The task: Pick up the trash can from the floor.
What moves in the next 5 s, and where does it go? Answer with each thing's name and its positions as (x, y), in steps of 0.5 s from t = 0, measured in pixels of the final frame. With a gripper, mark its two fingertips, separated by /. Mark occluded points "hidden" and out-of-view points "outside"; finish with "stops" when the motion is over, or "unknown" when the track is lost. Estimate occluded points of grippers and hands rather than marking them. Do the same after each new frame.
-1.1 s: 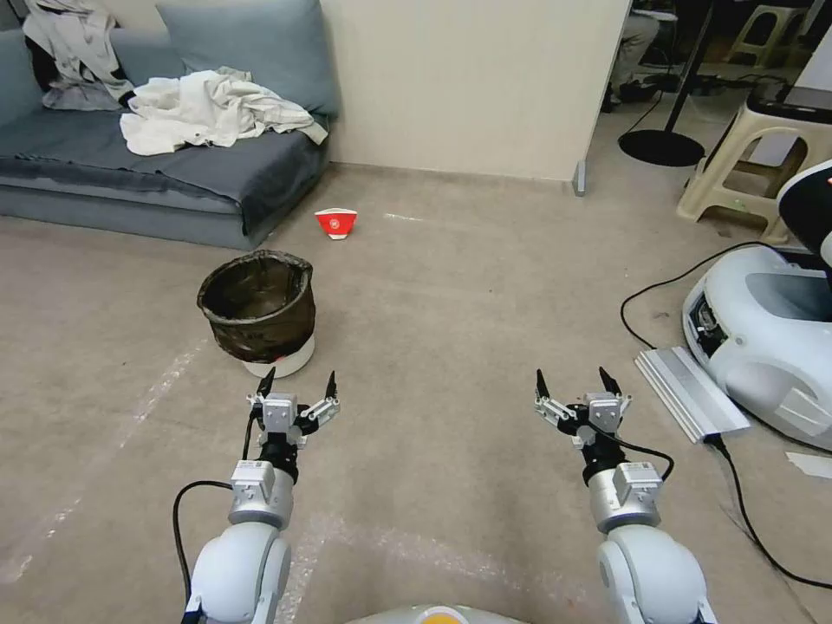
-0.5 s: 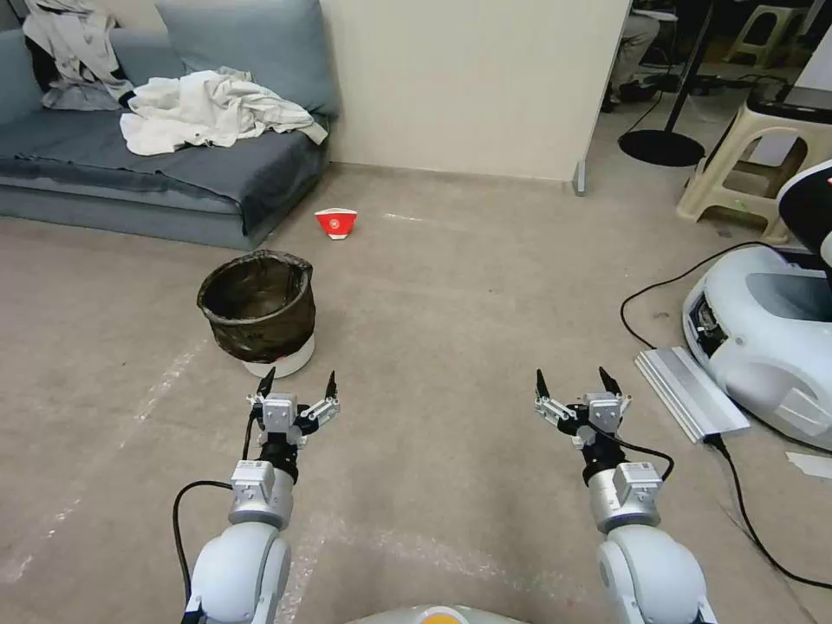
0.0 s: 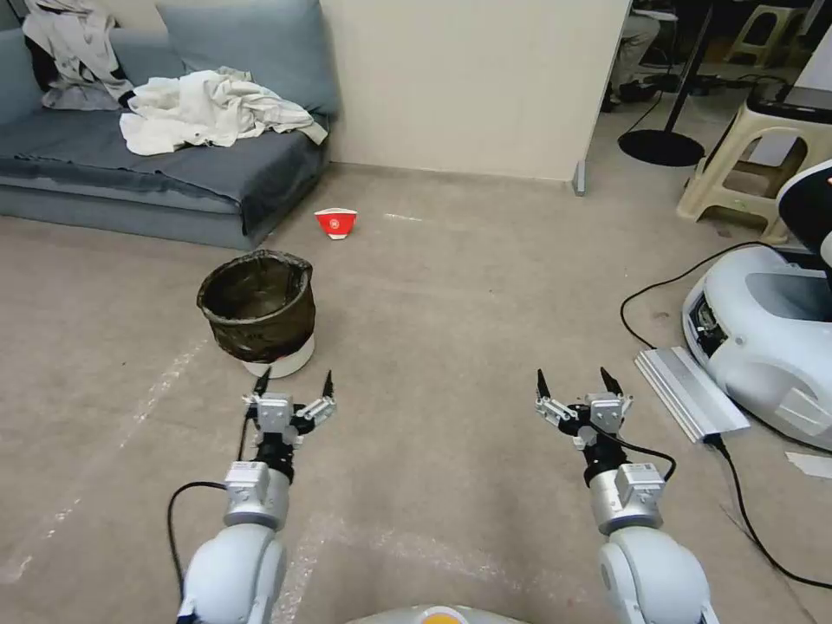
trash can with black liner: (260, 313) (260, 313) (266, 312) (293, 306) (313, 302) (309, 319) (299, 355) (283, 400) (272, 435) stops
robot's left gripper: (269, 367)/(330, 369) (189, 338)/(268, 336) (179, 344)/(260, 340) (181, 347)/(261, 343) (178, 342)/(259, 338) (177, 342)/(258, 338) (174, 342)/(255, 338) (174, 343)/(255, 338) (155, 363)/(226, 352) (156, 371)/(227, 358) (160, 415)/(224, 398)
robot's right gripper: (603, 364)/(541, 365) (655, 351)/(578, 345) (656, 353)/(579, 346) (654, 356)/(578, 348) (650, 354)/(574, 348) (647, 353)/(572, 347) (646, 354)/(571, 348) (646, 354)/(571, 348) (643, 357)/(570, 351) (640, 356)/(568, 351) (636, 358)/(565, 353)

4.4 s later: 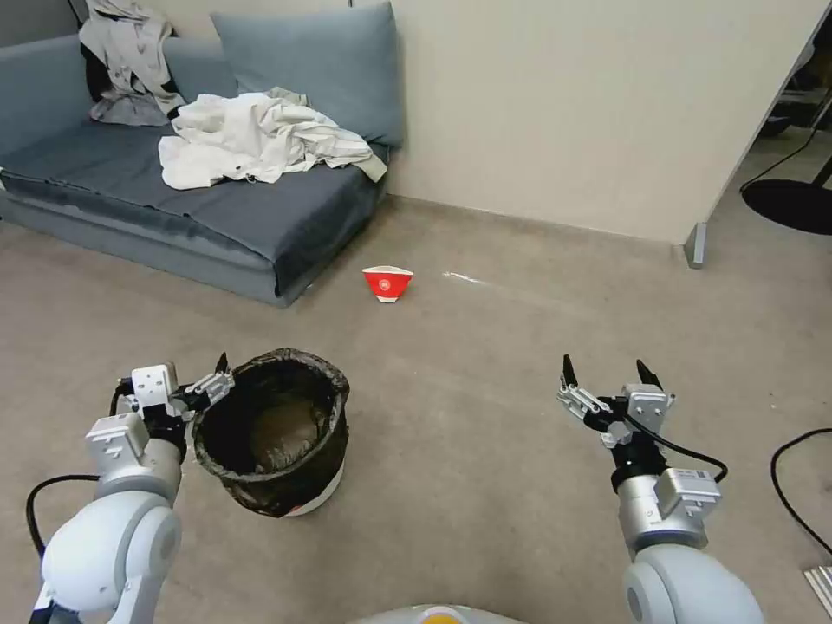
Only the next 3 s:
trash can with black liner: (273, 432) (273, 432) (273, 432) (275, 431) (286, 426) (311, 404) (333, 378)
robot's left gripper: (153, 364)/(225, 351) (157, 409)/(222, 393) (177, 427)/(237, 409) (195, 427)/(242, 412) (217, 422)/(232, 417) (246, 381)/(249, 380) (262, 347)/(265, 347)

